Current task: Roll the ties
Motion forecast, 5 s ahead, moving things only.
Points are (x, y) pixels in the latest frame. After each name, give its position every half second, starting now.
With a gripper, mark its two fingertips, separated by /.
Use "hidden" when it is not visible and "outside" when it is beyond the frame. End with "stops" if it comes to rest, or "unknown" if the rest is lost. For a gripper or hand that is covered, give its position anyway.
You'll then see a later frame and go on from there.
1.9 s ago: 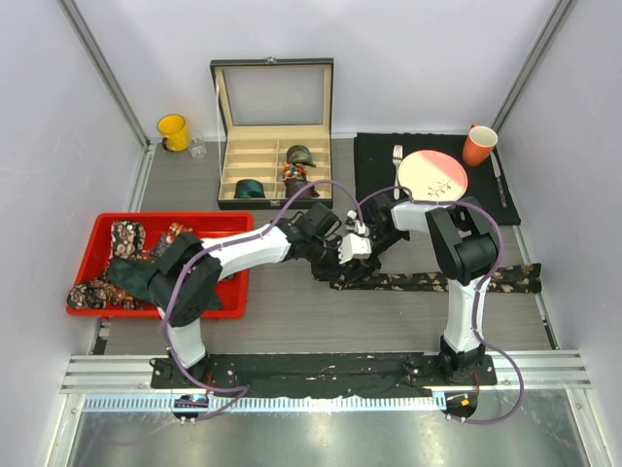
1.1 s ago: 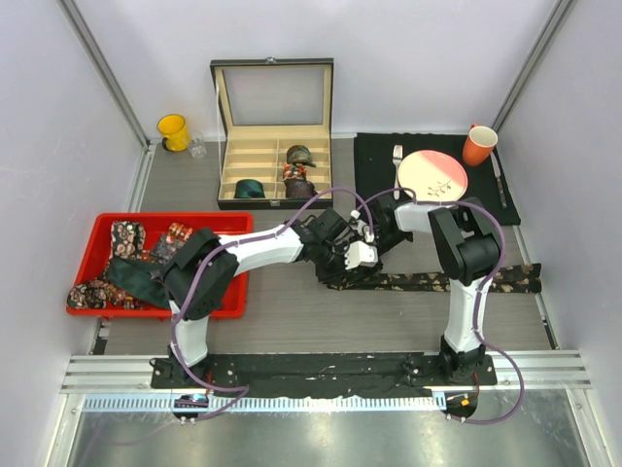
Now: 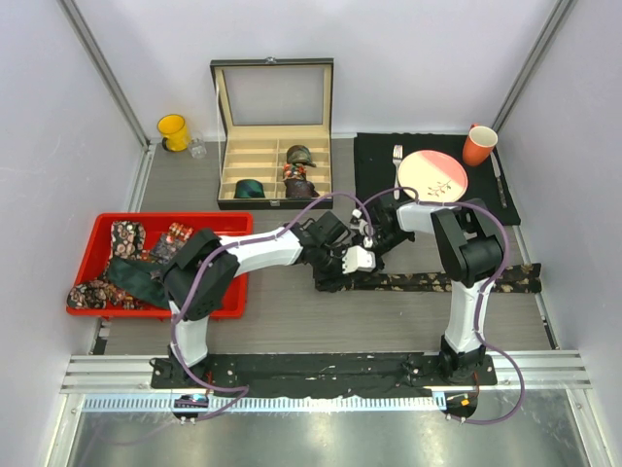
robot's left gripper: (334, 273)/(334, 290) (322, 271)/(324, 293) (332, 275)/(333, 285) (321, 276)/(321, 280) (326, 277)/(327, 282) (326, 278)/(326, 283) (326, 265)/(328, 288) (330, 277)/(330, 283) stops
robot's right gripper: (347, 282)/(347, 282) (349, 284)/(349, 284) (346, 284)/(347, 284) (337, 279)/(337, 279) (336, 280)/(336, 280) (337, 280)/(337, 281) (335, 281)/(335, 281) (335, 279)/(336, 279) (337, 276)/(341, 277) stops

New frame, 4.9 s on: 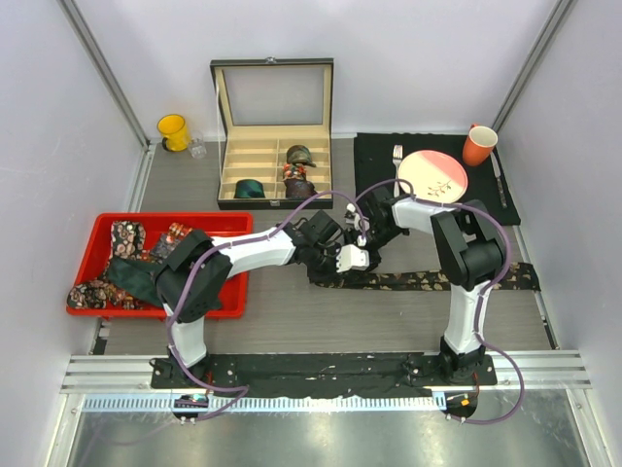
robot's left gripper: (329, 277)/(329, 282) (329, 277)/(329, 282) (328, 277)/(329, 282) (328, 277)/(329, 282) (319, 269)/(321, 287) (316, 276)/(317, 285) (334, 270)/(335, 280) (335, 274)/(335, 281) (320, 271)/(321, 291) (323, 262)/(325, 291) (333, 271)/(334, 281)

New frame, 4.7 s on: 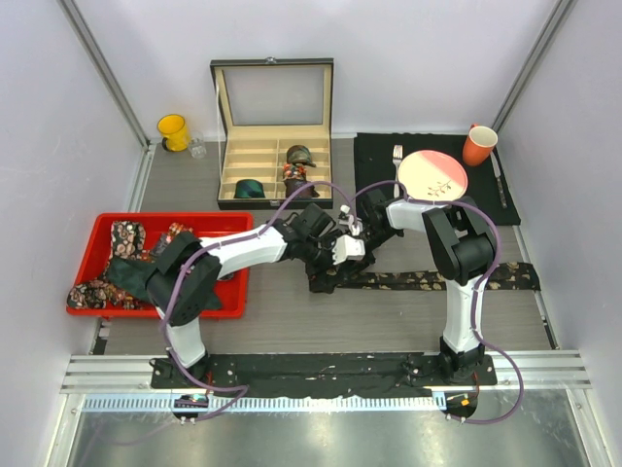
robot's left gripper: (330, 263)/(333, 291) (333, 270)/(334, 281) (327, 260)/(329, 284) (327, 271)/(328, 282) (332, 271)/(333, 279) (337, 276)/(337, 282) stops

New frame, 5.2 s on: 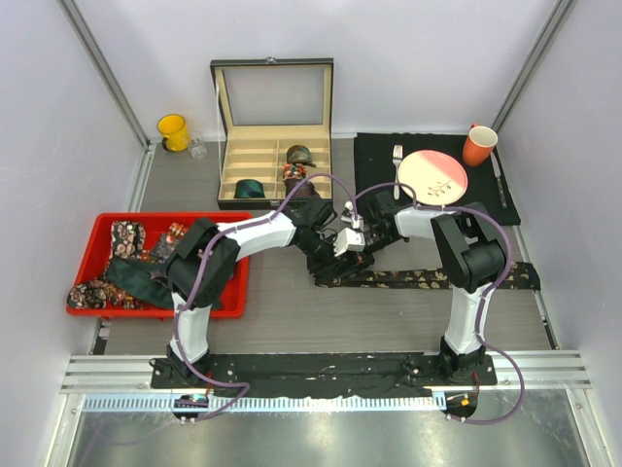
robot's left gripper: (332, 278)/(333, 283) (332, 277)/(333, 282) (332, 277)/(333, 282) (332, 273)/(334, 285) (324, 246)/(328, 275) (330, 264)/(328, 293) (331, 272)/(328, 289) (321, 256)/(321, 286) (316, 264)/(316, 290) (327, 267)/(327, 279) (338, 271)/(339, 286)

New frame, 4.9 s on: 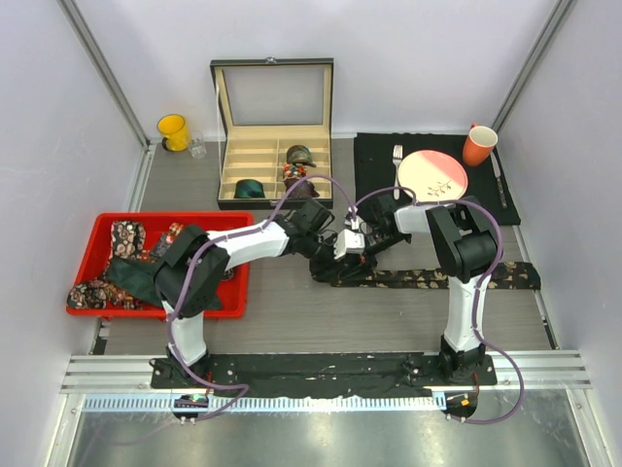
robot's left gripper: (338, 271)/(339, 284) (317, 268)/(324, 287) (326, 271)/(328, 281) (328, 267)/(330, 276) (332, 268)/(334, 278) (333, 269)/(334, 277) (336, 272)/(336, 279) (337, 272)/(337, 281) (337, 269)/(338, 285) (320, 258)/(327, 285) (337, 250)/(344, 278)

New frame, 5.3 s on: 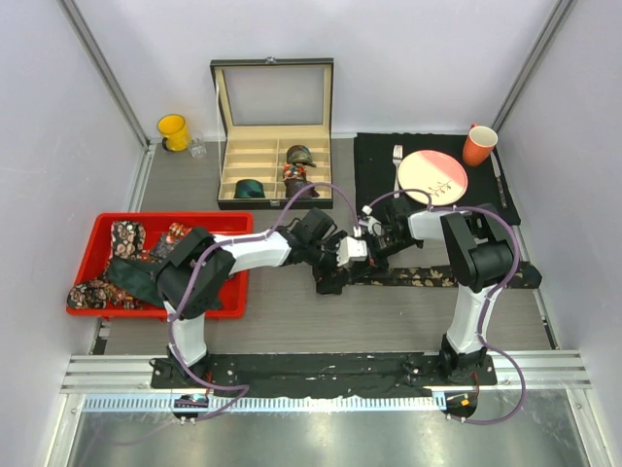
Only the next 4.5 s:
robot's left gripper: (339, 264)/(341, 292) (342, 273)/(342, 283) (336, 270)/(338, 289) (338, 270)/(341, 283) (335, 273)/(336, 281) (334, 272)/(335, 280) (334, 272)/(335, 280) (333, 268)/(335, 284) (339, 265)/(342, 287) (346, 275)/(347, 280)

